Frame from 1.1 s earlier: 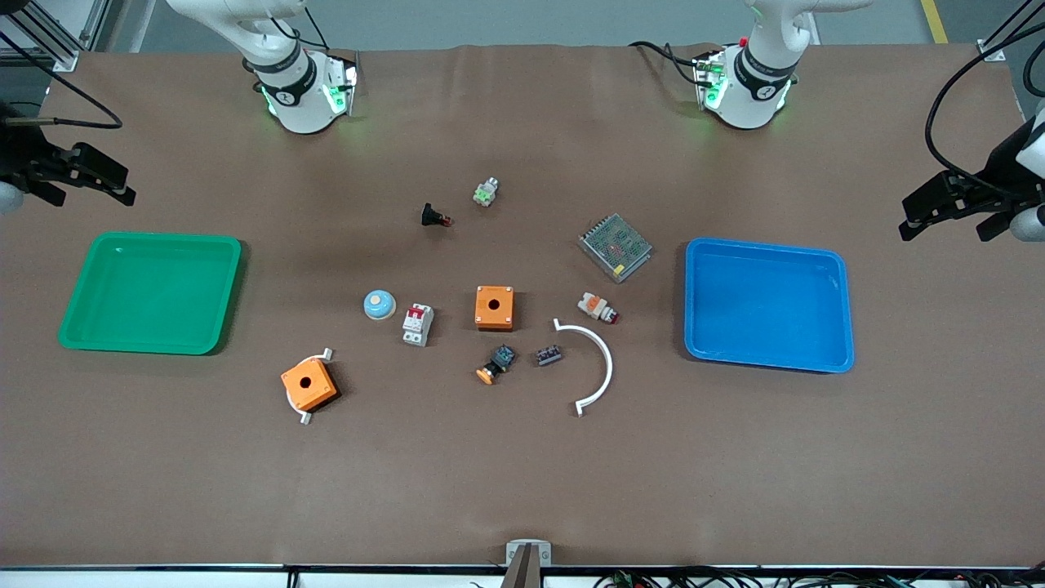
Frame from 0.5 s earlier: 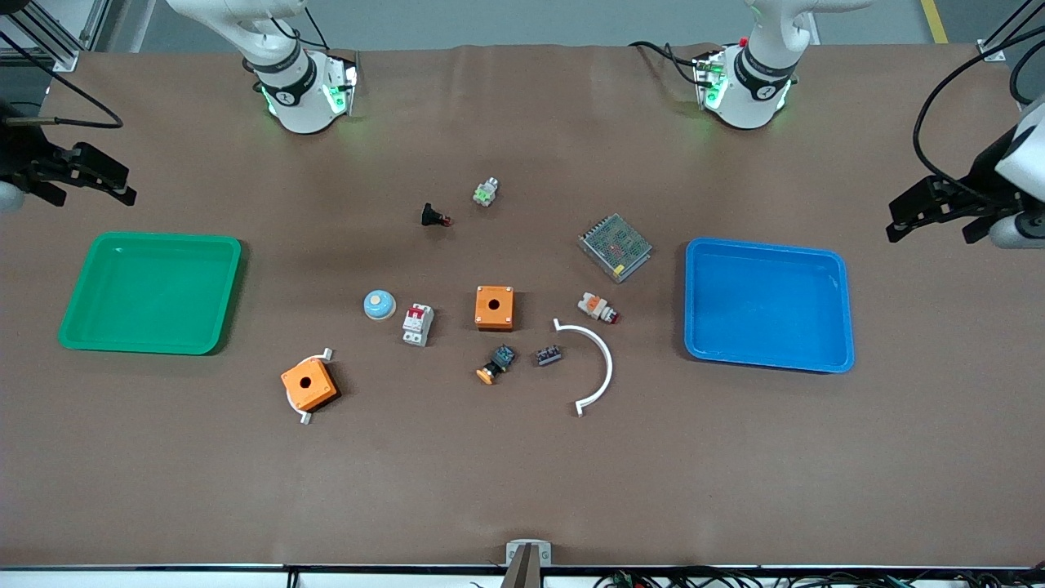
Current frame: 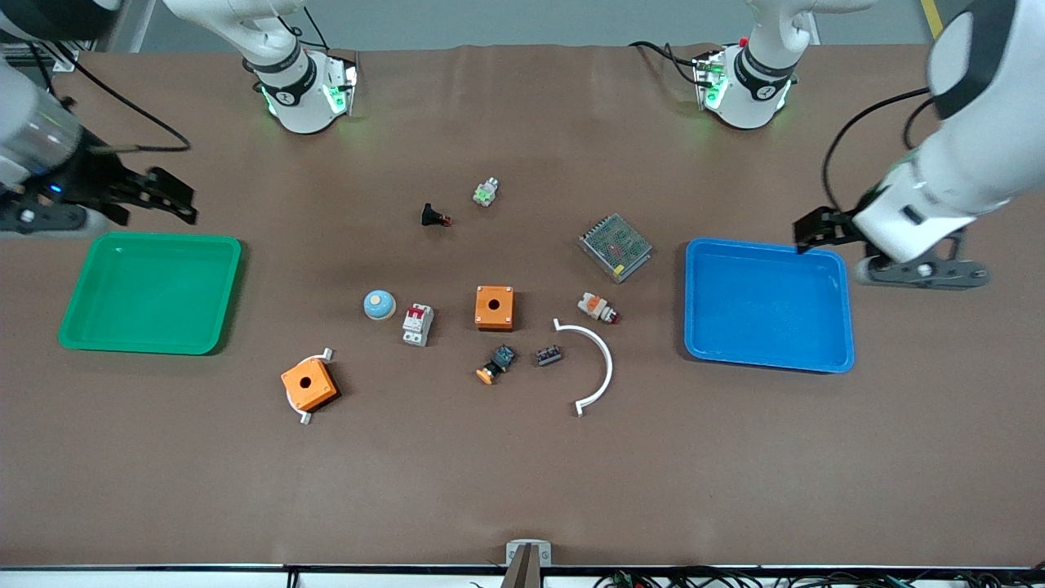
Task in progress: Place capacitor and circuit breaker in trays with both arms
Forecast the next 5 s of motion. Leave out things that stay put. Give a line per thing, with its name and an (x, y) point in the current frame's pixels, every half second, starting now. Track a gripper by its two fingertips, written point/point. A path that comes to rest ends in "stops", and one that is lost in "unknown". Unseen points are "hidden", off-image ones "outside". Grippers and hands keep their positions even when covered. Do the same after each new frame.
white and red circuit breaker: (418, 323) (418, 323) (418, 323) (418, 323) (418, 323) (418, 323) (402, 326) (345, 332) (241, 315) (159, 300) (138, 293)
small black capacitor: (549, 354) (549, 354) (549, 354) hidden hidden hidden hidden hidden hidden (758, 323) (757, 323)
robot's left gripper: (801, 249)/(864, 252) (690, 286)/(745, 285) (596, 346)/(642, 333) (541, 370)/(581, 354) (526, 368)/(565, 353) (527, 363)/(561, 352) (534, 366)/(556, 359) (581, 400)/(604, 391) (668, 377)/(693, 371) (739, 333)/(764, 331) (745, 322)/(768, 321)
robot's right gripper: (130, 220)/(192, 219) (230, 268)/(287, 271) (314, 297)/(365, 302) (343, 312)/(391, 316) (371, 323)/(416, 328) (395, 321)/(434, 324) (402, 325)/(420, 327) (336, 324)/(357, 326) (209, 308)/(234, 308) (111, 307)/(134, 302) (134, 284)/(153, 280)

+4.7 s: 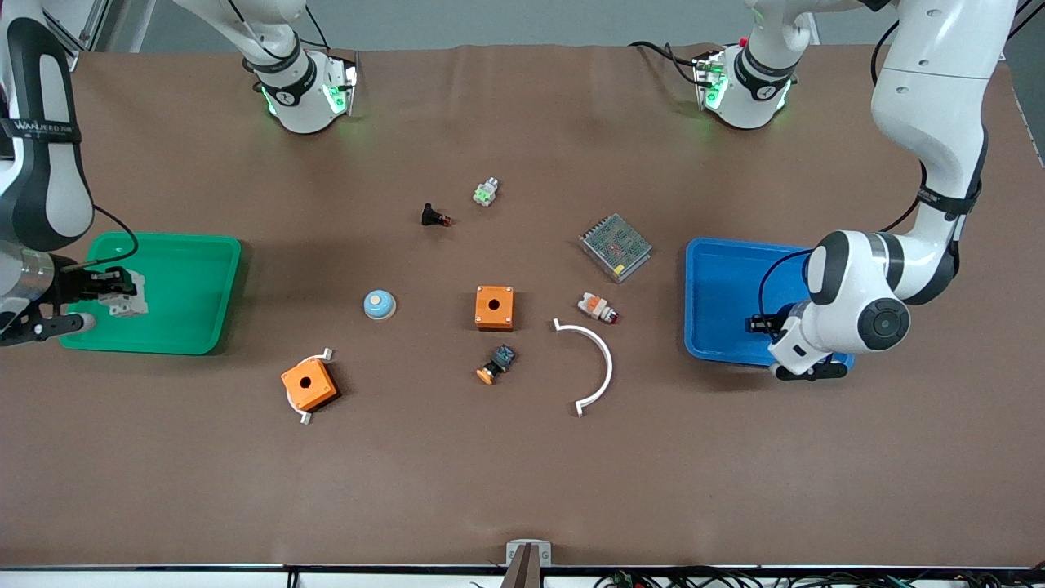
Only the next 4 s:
white and red circuit breaker: (127, 294) (144, 292) (160, 291) (177, 289) stops
robot's left gripper: (750, 324)/(774, 323) (744, 322)/(767, 322) (744, 331)/(786, 330) (781, 341)/(831, 340) (829, 307)/(888, 306) (852, 281)/(917, 283) (862, 280)/(929, 282) (885, 279)/(955, 282) (894, 270)/(965, 272)
robot's right gripper: (110, 295)/(132, 290) (146, 283)/(164, 279) (156, 285)/(174, 281) (162, 290)/(184, 285) (129, 293)/(172, 281) (127, 276)/(183, 276) (96, 237)/(160, 238) (68, 211)/(132, 214) (63, 215)/(129, 209)

